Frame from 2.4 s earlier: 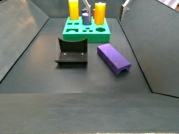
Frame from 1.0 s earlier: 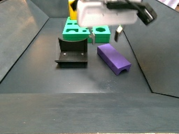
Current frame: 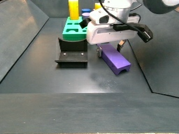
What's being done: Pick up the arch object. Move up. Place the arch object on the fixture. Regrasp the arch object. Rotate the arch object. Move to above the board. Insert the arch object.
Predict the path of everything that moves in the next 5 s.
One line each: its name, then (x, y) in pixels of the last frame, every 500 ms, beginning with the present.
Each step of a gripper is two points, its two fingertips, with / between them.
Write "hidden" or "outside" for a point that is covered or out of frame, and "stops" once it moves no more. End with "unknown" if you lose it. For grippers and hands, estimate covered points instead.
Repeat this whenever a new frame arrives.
purple arch block: (114, 58) (116, 58) (118, 58) (120, 53) (121, 47) (124, 37) (128, 23) (125, 14) (109, 14) (96, 14) (86, 15)
gripper: (101, 55)/(117, 52) (105, 54)/(112, 53) (107, 54)/(114, 52) (106, 52)/(114, 51) (108, 44)/(116, 43) (109, 34)/(117, 33) (111, 20)/(120, 20) (109, 12)/(119, 12) (98, 11)/(109, 12) (87, 11)/(98, 12) (80, 11)/(90, 12)

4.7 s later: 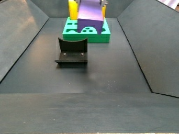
purple arch block: (90, 15) (83, 16) (77, 17) (76, 20) (75, 22) (75, 31) (74, 40) (73, 41) stops
gripper: (83, 11)/(95, 13) (77, 10)/(87, 11) (70, 9)/(81, 10) (69, 8)/(79, 8) (69, 8)/(79, 7) (70, 22)/(79, 22) (70, 30)/(79, 30) (66, 31)/(82, 30) (62, 19)/(83, 19) (60, 4)/(83, 4) outside

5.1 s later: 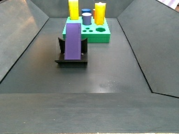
purple arch block: (73, 41) (73, 41) (73, 41) (73, 41) (73, 41) (73, 41) (73, 41) (73, 41) (75, 40) (83, 31) (99, 18)
gripper: outside outside outside outside outside outside (60, 8)/(83, 6) (62, 25)/(83, 24) (69, 33)/(77, 33) (76, 24)/(86, 23) (90, 5)/(101, 5)

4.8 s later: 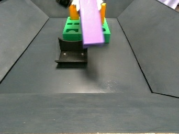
purple arch block: (91, 22) (112, 12) (118, 11) (116, 14) (114, 16) (115, 15) (115, 16) (115, 16) stops
gripper: (83, 13)/(94, 13) outside outside outside outside outside outside outside outside outside outside

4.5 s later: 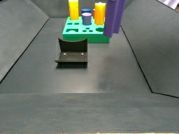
purple arch block: (115, 15) (115, 14) (116, 14) (117, 16) (115, 24) (114, 34) (113, 38) stops
gripper: outside outside outside outside (120, 17)/(110, 17) (118, 30)/(108, 30) (117, 31)/(108, 31) (122, 31)/(104, 31) (126, 19)/(103, 19) (128, 11)/(105, 11) (126, 10)/(107, 14)

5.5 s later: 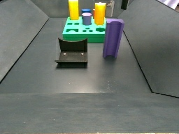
purple arch block: (113, 38) (113, 38) (113, 38) (113, 38) (113, 38) (113, 38) (113, 38) (113, 38) (113, 38) (117, 36) (124, 26)
gripper: (122, 9)/(110, 15) (119, 9)/(114, 16) (115, 8)/(119, 17) (111, 8)/(123, 16) (108, 9)/(127, 16) (105, 10)/(129, 15) (104, 11)/(129, 13) (105, 14)/(129, 15) (103, 30)/(125, 29) (111, 32)/(121, 31) (118, 20)/(130, 19)

